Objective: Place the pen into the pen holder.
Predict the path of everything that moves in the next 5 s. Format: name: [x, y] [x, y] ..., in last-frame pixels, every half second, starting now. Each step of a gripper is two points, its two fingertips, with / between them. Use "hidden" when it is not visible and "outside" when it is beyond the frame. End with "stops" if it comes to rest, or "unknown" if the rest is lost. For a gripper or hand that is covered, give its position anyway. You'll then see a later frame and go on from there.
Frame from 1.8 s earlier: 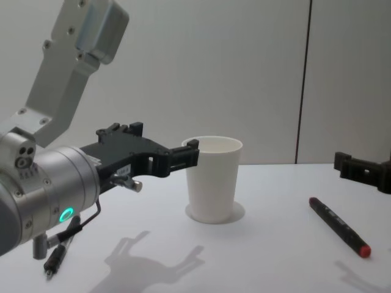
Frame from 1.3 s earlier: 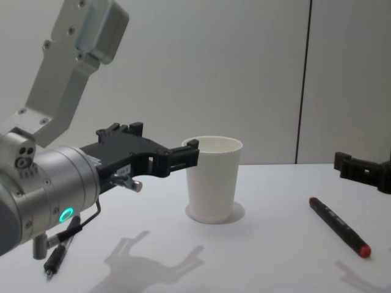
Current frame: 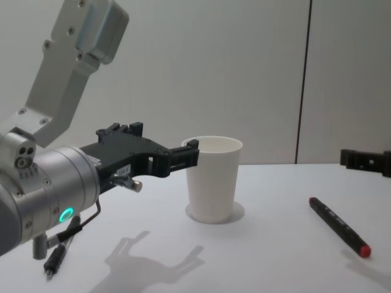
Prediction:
right gripper: [343, 157]/[390, 156] [341, 151]/[390, 154] [335, 156]/[389, 161] [332, 168]/[382, 171] [329, 173]/[377, 175] [322, 187]/[369, 187] [315, 200]/[362, 197] [307, 205]/[353, 202] [300, 204]/[344, 202] [307, 206]/[339, 204] [318, 211]/[337, 209]

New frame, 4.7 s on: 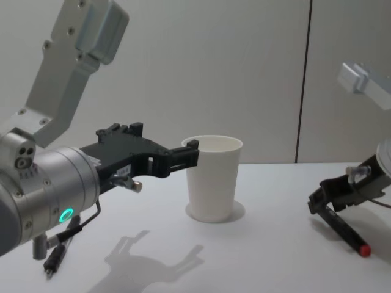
black marker with red ends: [339, 226] [343, 226] [343, 217] [338, 191] [326, 152] [309, 111] [293, 71] [276, 58] [258, 54] [242, 61] [227, 71]
right gripper: [312, 208]/[337, 206] [323, 213]/[336, 211] [324, 206]/[333, 204] [319, 176]/[327, 174] [308, 137]/[317, 134] [293, 96]/[304, 92] [278, 55]/[291, 51] [262, 42]/[277, 37] [246, 38]/[261, 33] [229, 45]/[244, 41] [215, 56]/[229, 51]

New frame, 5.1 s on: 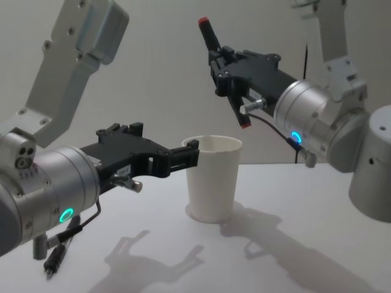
black marker with red ends: [224, 73] [218, 80] [214, 86] [195, 151] [204, 164] stops
right gripper: [213, 58]/[227, 53] [206, 66]/[220, 61] [203, 73]/[218, 68] [191, 78]/[224, 68] [190, 79]/[236, 65] [202, 74]/[251, 60] [230, 71]/[282, 57] [271, 75]/[324, 62] [307, 92]/[362, 80] [330, 110]/[385, 98] [337, 117]/[390, 104]

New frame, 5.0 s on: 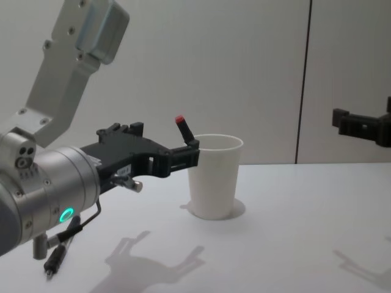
black and clear ballpoint pen: [62, 246] [62, 246] [62, 246] [62, 246] [62, 246] [62, 246] [62, 246] [62, 246] [60, 246] [61, 246] [65, 216]
left gripper: [139, 127]/[195, 148] [118, 146]/[175, 165] [97, 164]/[154, 182] [73, 187]/[131, 202] [48, 214]/[106, 223] [38, 227]/[92, 236] [35, 231]/[84, 241] [53, 239]/[75, 244] [59, 244]/[70, 247] [60, 245]/[70, 248] [61, 220]/[70, 222]

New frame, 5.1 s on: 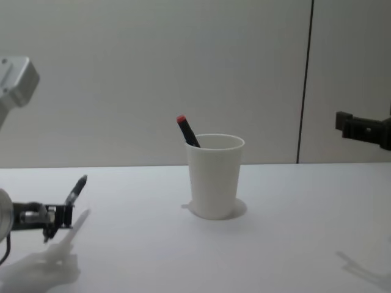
black and clear ballpoint pen: [65, 209] [79, 168] [105, 131] [139, 105] [178, 98] [216, 101] [238, 110] [249, 118] stops
left gripper: [61, 213]/[70, 215] [69, 176]/[79, 179] [87, 141]/[100, 144] [118, 118]/[130, 122] [155, 112]/[168, 117] [191, 115]/[202, 121] [212, 123]/[223, 129] [222, 130]/[233, 137] stops
right gripper: [340, 120]/[390, 109] [340, 120]/[390, 109] [340, 120]/[390, 109] [340, 120]/[390, 109] [340, 120]/[390, 109] [340, 120]/[390, 109] [340, 120]/[390, 109] [340, 120]/[390, 109] [342, 118]/[390, 110] [343, 112]/[386, 111] [343, 105]/[377, 112]

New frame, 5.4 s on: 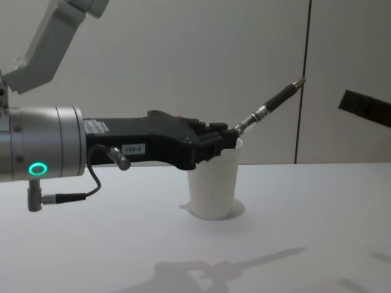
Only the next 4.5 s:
black and clear ballpoint pen: [252, 119] [252, 119] [252, 119] [252, 119] [252, 119] [252, 119] [252, 119] [251, 118] [254, 119] [265, 125]
left gripper: [225, 131]/[236, 138] [225, 131]/[236, 138] [225, 131]/[236, 138] [225, 131]/[236, 138] [225, 131]/[236, 138] [225, 131]/[236, 138] [225, 131]/[236, 138] [225, 131]/[236, 138] [224, 130]/[238, 139] [221, 128]/[244, 143]
right gripper: [343, 100]/[370, 112] [334, 89]/[356, 115] [307, 89]/[324, 118] [279, 90]/[296, 120] [274, 84]/[290, 116] [274, 82]/[286, 111] [275, 85]/[281, 102] [275, 84]/[280, 96] [275, 81]/[279, 92] [276, 81]/[279, 92]

